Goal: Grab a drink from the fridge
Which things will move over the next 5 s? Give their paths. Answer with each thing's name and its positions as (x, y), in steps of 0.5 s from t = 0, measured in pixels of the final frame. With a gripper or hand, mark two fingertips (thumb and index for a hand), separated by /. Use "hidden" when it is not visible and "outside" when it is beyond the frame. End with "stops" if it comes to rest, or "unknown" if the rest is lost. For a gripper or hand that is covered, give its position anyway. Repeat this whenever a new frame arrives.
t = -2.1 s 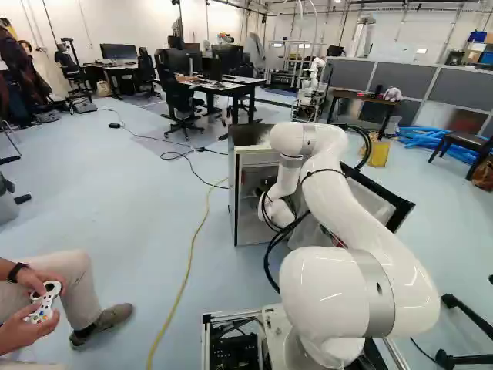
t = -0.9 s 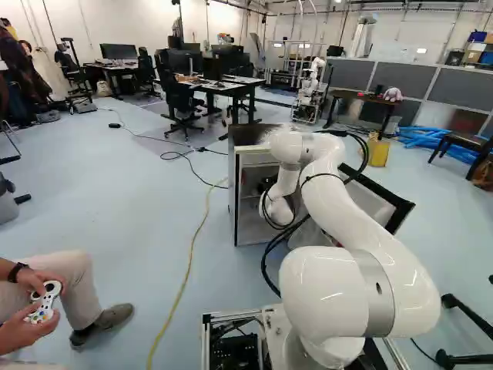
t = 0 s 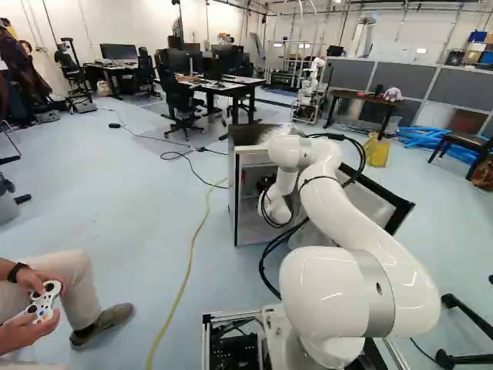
red soda can: (263, 183) (263, 183) (263, 183) hidden hidden hidden hidden hidden hidden (273, 190) (274, 187)
robot's right gripper: (259, 179)/(275, 179) (262, 178)/(272, 178) (264, 176)/(271, 176) (264, 174)/(271, 174) (264, 177)/(271, 177) (264, 182)/(272, 182) (265, 186)/(273, 186) (266, 187)/(274, 187) (267, 187)/(276, 188) (268, 187)/(278, 187) (269, 181)/(279, 182)

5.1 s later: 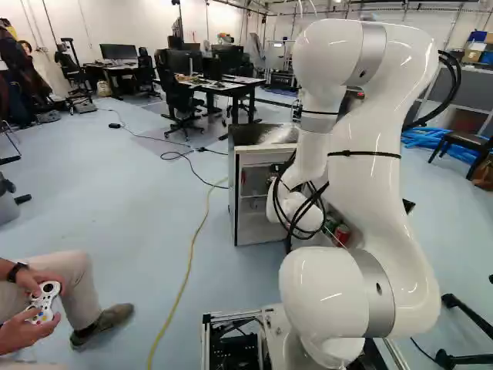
red soda can: (274, 187) (275, 181) (275, 176) (276, 172) (276, 168) (275, 165) (275, 160) (275, 155) (274, 149) (273, 142) (273, 136)
robot's right gripper: (269, 180)/(279, 180) (270, 174)/(280, 174) (271, 167)/(281, 168) (271, 163)/(281, 163) (271, 159)/(281, 159) (271, 154)/(281, 154) (271, 149)/(281, 149) (271, 145)/(281, 144) (271, 140)/(281, 139) (270, 135)/(280, 134) (269, 130)/(279, 130)

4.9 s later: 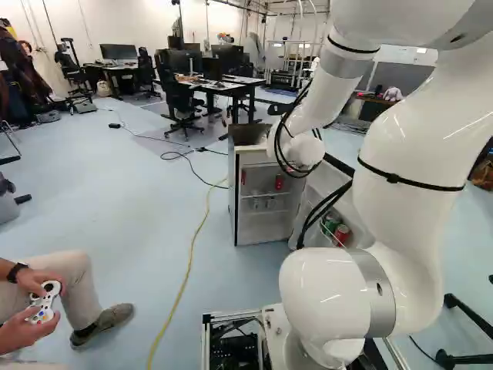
human hand on the right: (44, 294)/(62, 294) (44, 294)/(62, 294) (44, 294)/(62, 294) (43, 294)/(62, 293) (41, 294)/(62, 293) (39, 295)/(62, 293) (35, 297)/(62, 293) (34, 299)/(62, 293) stops
robot's right gripper: (270, 131)/(280, 131) (268, 129)/(278, 128) (267, 126)/(277, 126) (266, 124)/(275, 124) (266, 127)/(275, 127) (264, 128)/(277, 127) (259, 130)/(285, 129) (262, 131)/(290, 131) (275, 131)/(304, 132) (291, 132)/(321, 135) (306, 129)/(338, 135)

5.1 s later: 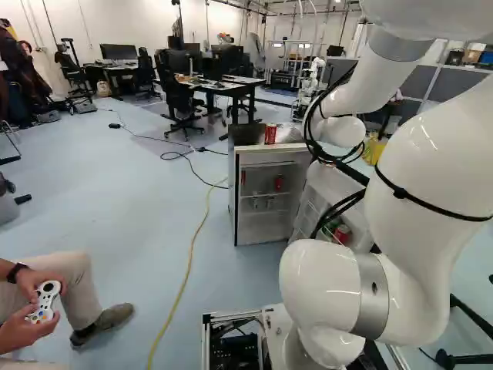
robot's right gripper: (309, 129)/(341, 135) (320, 134)/(352, 143) (330, 140)/(361, 151) (339, 145)/(369, 158) (346, 151)/(376, 166) (352, 157)/(380, 175) (356, 161)/(383, 181) (359, 167)/(385, 187) (359, 167)/(384, 187) (359, 169)/(385, 190) (360, 172)/(386, 193)

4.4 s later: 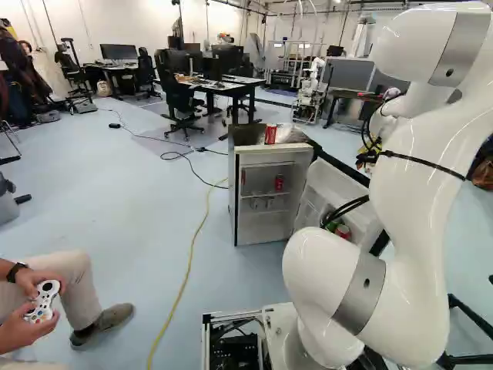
black mini fridge door with white lining: (344, 217) (344, 217) (344, 217) (344, 217) (339, 219) (332, 221) (324, 222) (317, 223) (310, 223) (303, 224) (296, 223)
robot's right gripper: (359, 168)/(385, 189) (360, 171)/(386, 192) (360, 175)/(388, 196) (360, 178)/(389, 200) (357, 180)/(386, 202) (352, 181)/(381, 203) (346, 181)/(375, 203) (340, 181)/(370, 203) (334, 181)/(364, 202) (328, 182)/(358, 202) (320, 182)/(351, 202)

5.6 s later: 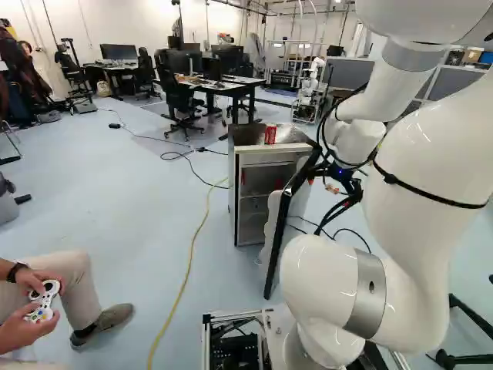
black mini fridge door with white lining: (289, 221) (286, 220) (283, 218) (280, 216) (279, 213) (278, 211) (277, 208) (277, 206) (277, 205) stops
robot's right gripper: (311, 183)/(342, 202) (303, 183)/(333, 201) (294, 183)/(325, 199) (285, 181)/(315, 196) (276, 180)/(306, 193) (268, 178)/(297, 189) (262, 176)/(291, 186) (256, 173)/(285, 183) (253, 171)/(281, 180) (251, 169)/(279, 177) (250, 167)/(278, 175)

